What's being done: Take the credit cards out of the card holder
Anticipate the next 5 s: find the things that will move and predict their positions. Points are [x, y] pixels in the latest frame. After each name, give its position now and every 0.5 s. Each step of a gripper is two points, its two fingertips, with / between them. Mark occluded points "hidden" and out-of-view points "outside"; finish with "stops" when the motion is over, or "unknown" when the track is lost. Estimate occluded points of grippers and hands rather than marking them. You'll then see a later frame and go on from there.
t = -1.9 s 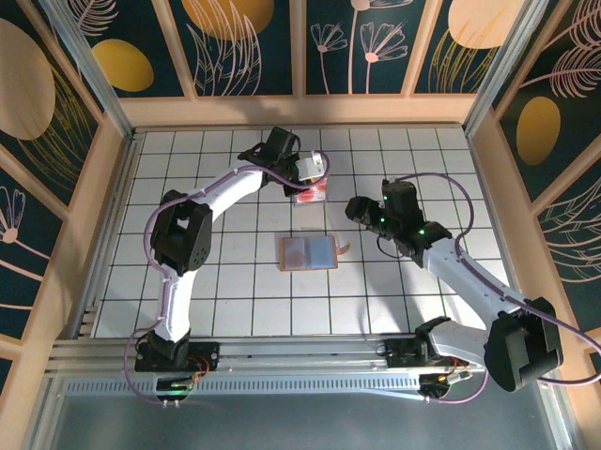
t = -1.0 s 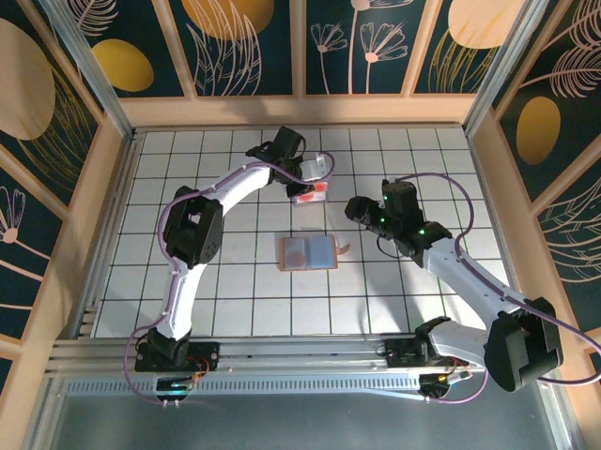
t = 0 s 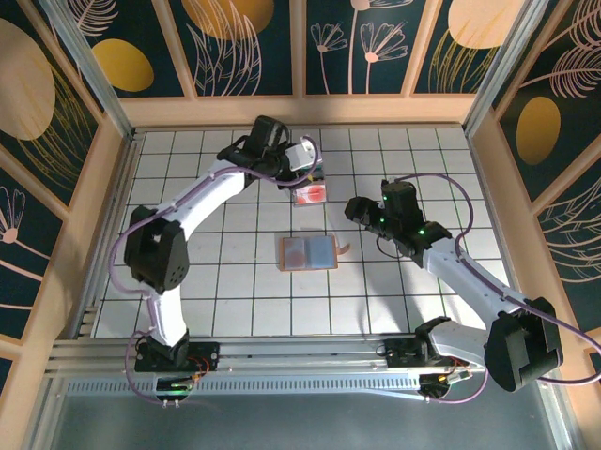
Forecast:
robot's left gripper: [303, 161]/[308, 177] [269, 156]/[292, 185] [224, 186]/[259, 196] [192, 211]/[225, 203] [182, 223]/[213, 208] [184, 225]/[214, 210] [184, 225]/[214, 210] [183, 224]/[214, 208] [181, 221]/[212, 205] [191, 213]/[224, 201] [223, 223]/[257, 220]
robot's right gripper: [350, 208]/[367, 216] [334, 213]/[353, 219] [315, 223]/[334, 227] [296, 232]/[315, 232] [283, 246]/[301, 243] [285, 260]/[304, 255] [286, 260]/[295, 257] [291, 257]/[301, 254] [298, 250]/[310, 247] [319, 247]/[327, 246] [330, 250]/[337, 250]

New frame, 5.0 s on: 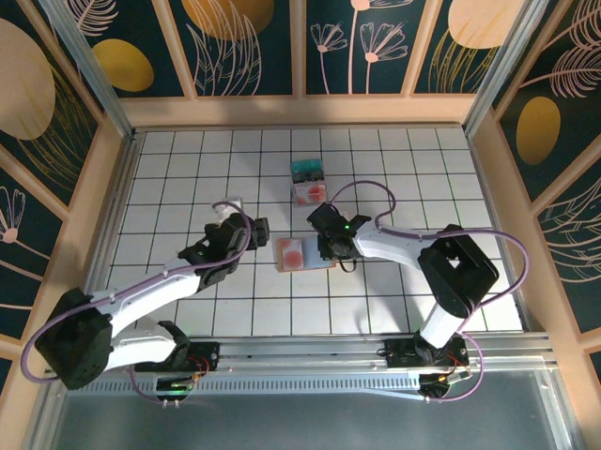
robot's left gripper: [224, 224]/[258, 220] [238, 238]/[271, 240] [241, 246]/[273, 247] [240, 251]/[272, 251] stops
robot's right gripper: [330, 250]/[337, 250] [335, 233]/[343, 233] [311, 239]/[318, 240] [299, 247]/[305, 248] [297, 251]/[305, 252] [297, 253]/[305, 254] [296, 254]/[302, 255] [294, 253]/[300, 254] [294, 252]/[301, 253] [295, 253]/[302, 255] [294, 249]/[298, 251]

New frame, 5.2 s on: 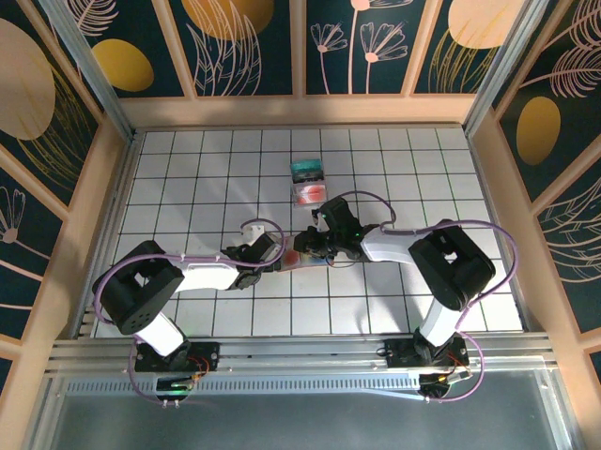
red and white card: [291, 251] [291, 252] [290, 253] [292, 251] [295, 249] [302, 249] [311, 244] [315, 231] [314, 212] [309, 208] [307, 209]
robot's left gripper: [241, 252]/[272, 251] [241, 252]/[272, 251] [241, 252]/[272, 251] [241, 253]/[272, 250] [240, 253]/[272, 250] [240, 253]/[272, 250] [237, 254]/[269, 251] [243, 236]/[276, 232] [263, 209]/[284, 205] [287, 209]/[301, 208] [298, 205]/[302, 205]
robot's right gripper: [294, 248]/[298, 249] [294, 250]/[298, 252] [296, 251]/[298, 253] [297, 246]/[299, 248] [302, 246]/[303, 247] [310, 246]/[311, 246] [318, 241]/[318, 241] [325, 229]/[325, 229] [323, 210]/[323, 211] [317, 205]/[317, 205] [312, 207]/[312, 207]

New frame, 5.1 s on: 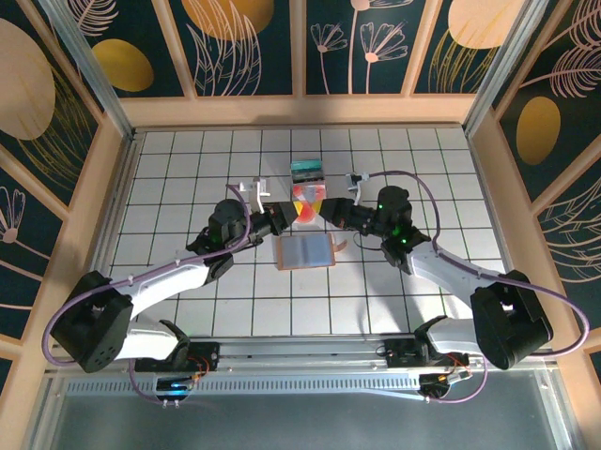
red and white card: [306, 209] [302, 198] [298, 186] [301, 184] [307, 184] [310, 186] [312, 189] [312, 190] stops
robot's left gripper: [299, 204]/[300, 204] [296, 202]/[296, 202] [290, 187]/[290, 187] [301, 175]/[301, 175] [306, 180]/[306, 180] [309, 184]/[309, 184] [310, 185]/[310, 185] [310, 186]/[310, 186] [310, 186]/[310, 186] [310, 184]/[311, 189] [311, 179]/[312, 183]
robot's right gripper: [313, 206]/[313, 206] [311, 207]/[317, 210] [326, 198]/[348, 205] [350, 193]/[375, 201] [365, 193]/[392, 205] [372, 194]/[400, 207] [378, 192]/[405, 205] stops

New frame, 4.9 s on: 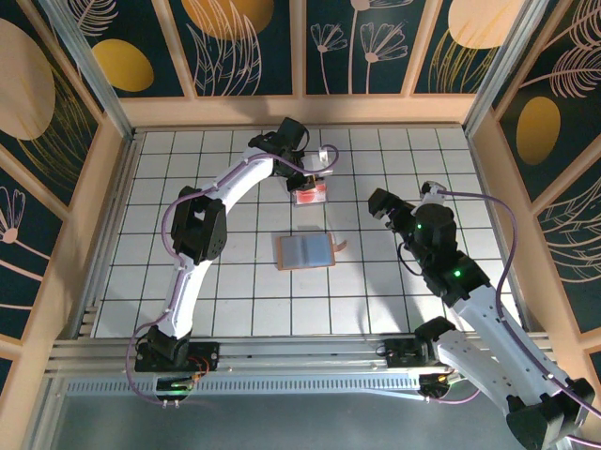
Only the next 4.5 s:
robot's left gripper: [311, 180]/[312, 185] [305, 154]/[311, 171] [255, 149]/[280, 178] [184, 188]/[223, 188] [143, 213]/[179, 199] [132, 213]/[165, 197] [150, 212]/[183, 202] [163, 205]/[197, 201] stops
robot's right gripper: [378, 192]/[405, 205] [377, 194]/[405, 208] [383, 194]/[412, 210] [385, 194]/[415, 209] [393, 192]/[428, 202] [419, 186]/[454, 198] [427, 199]/[460, 212] [424, 205]/[457, 216] [410, 206]/[441, 213] [402, 200]/[433, 202]

